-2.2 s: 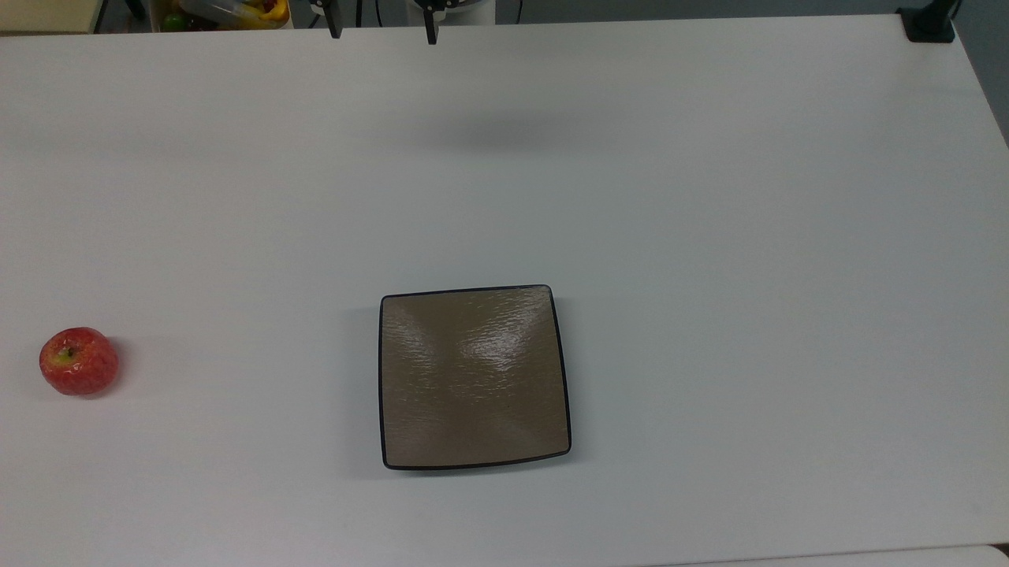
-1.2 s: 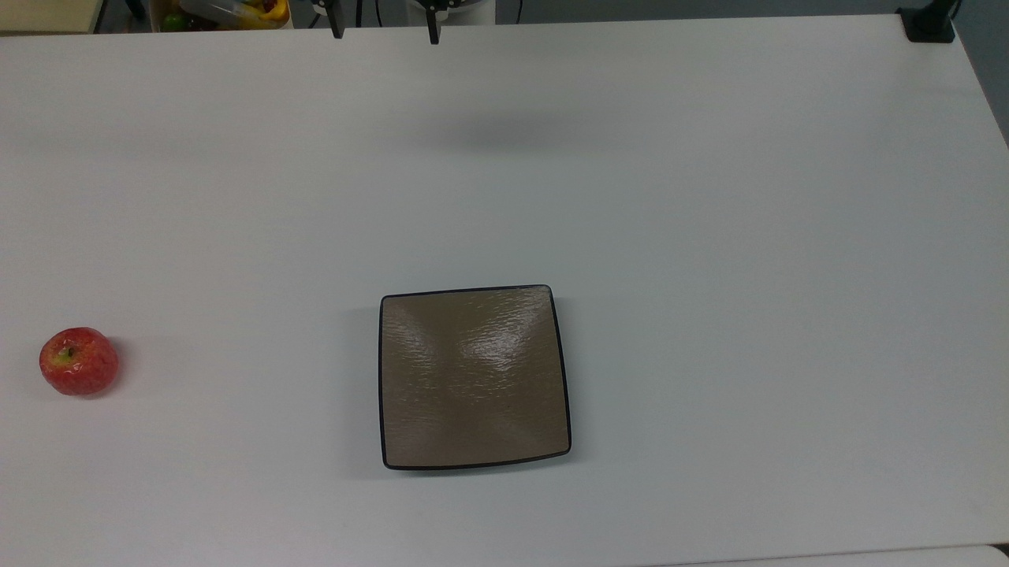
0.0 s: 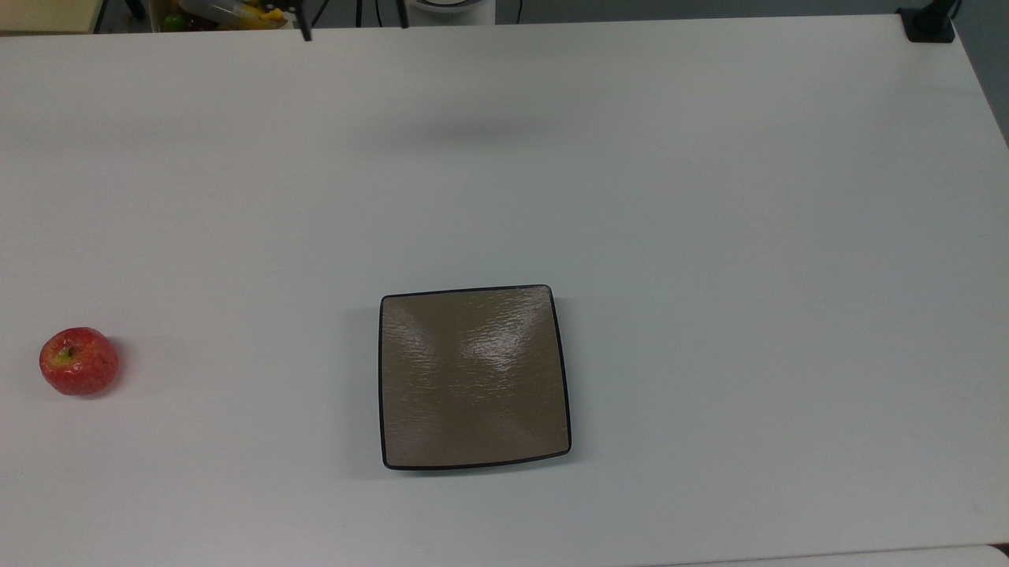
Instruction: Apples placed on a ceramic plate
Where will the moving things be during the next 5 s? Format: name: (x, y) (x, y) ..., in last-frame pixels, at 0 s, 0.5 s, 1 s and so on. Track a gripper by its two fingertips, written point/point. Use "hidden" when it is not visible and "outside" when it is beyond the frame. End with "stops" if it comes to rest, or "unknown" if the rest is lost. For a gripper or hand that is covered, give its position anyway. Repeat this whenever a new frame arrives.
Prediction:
red apple: (79, 362) (79, 362) (79, 362) (79, 362) (79, 362) (79, 362) (79, 362) (79, 363) (78, 363) (57, 344) (89, 269)
black two-finger gripper: (307, 38)/(404, 25) (179, 68)/(281, 62) (67, 156)/(169, 163) (11, 231)/(106, 250) (2, 285)/(89, 307) (16, 323)/(102, 342) (31, 342)/(115, 361) (38, 351)/(115, 371) (39, 355)/(105, 372) (16, 335)/(86, 353) (43, 261)/(124, 277)

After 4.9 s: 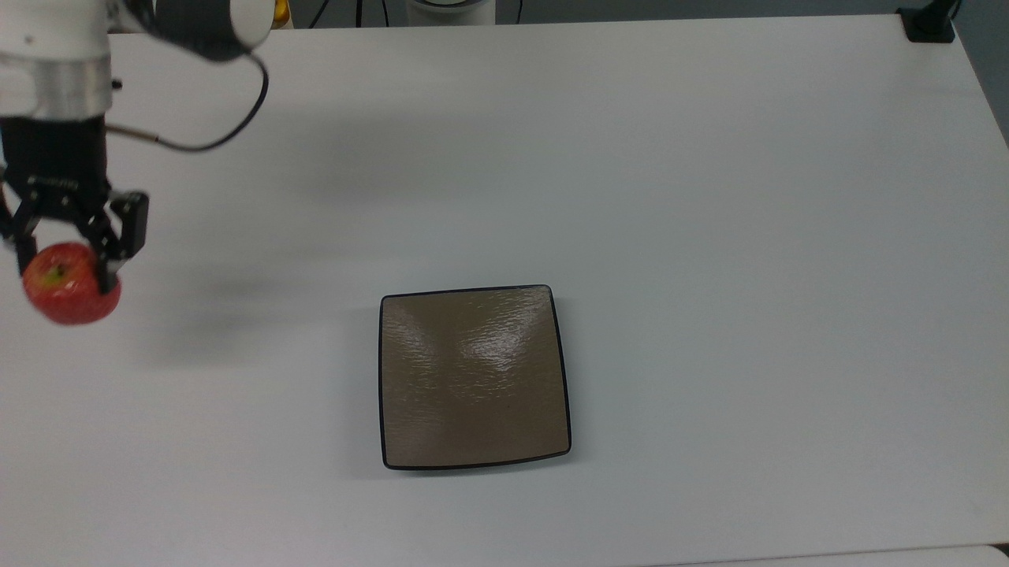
red apple: (71, 283) (227, 168) (362, 168) (407, 238) (454, 320) (465, 355) (468, 374) stops
black two-finger gripper: (25, 274)/(106, 291) (178, 168)/(263, 173) (320, 171)/(398, 169) (368, 241)/(439, 240) (418, 321)/(484, 321) (424, 355)/(496, 356) (419, 372)/(502, 374) (400, 337)/(490, 345) (354, 197)/(452, 217) (323, 46)/(419, 76) outside

